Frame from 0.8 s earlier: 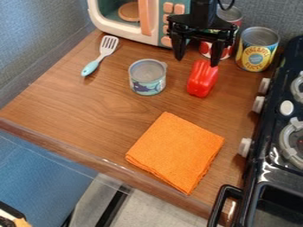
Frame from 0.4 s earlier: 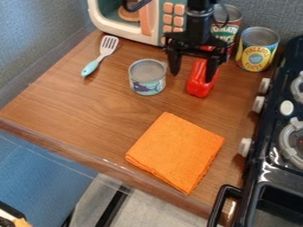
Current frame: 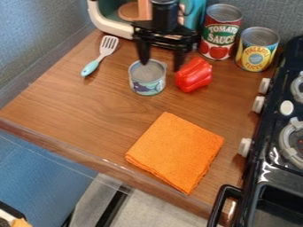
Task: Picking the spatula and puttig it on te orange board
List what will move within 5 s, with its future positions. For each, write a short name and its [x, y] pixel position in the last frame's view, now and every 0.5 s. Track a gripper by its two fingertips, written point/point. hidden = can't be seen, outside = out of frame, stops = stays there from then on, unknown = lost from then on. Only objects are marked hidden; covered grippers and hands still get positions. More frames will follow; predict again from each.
white spatula with light blue handle: [101, 55] [101, 55] [101, 55] [101, 55] [101, 55] [102, 53] [139, 54] [188, 82] [198, 104] [196, 119] [194, 129]
black robot gripper: [144, 64]/[177, 71] [113, 64]/[145, 70] [83, 64]/[113, 70] [71, 66]/[100, 71] [76, 70]/[99, 75] [85, 71]/[98, 74] [120, 75]/[137, 78] [170, 109]/[188, 113] [178, 132]/[197, 137] [175, 148]/[194, 153] [167, 149]/[198, 159]

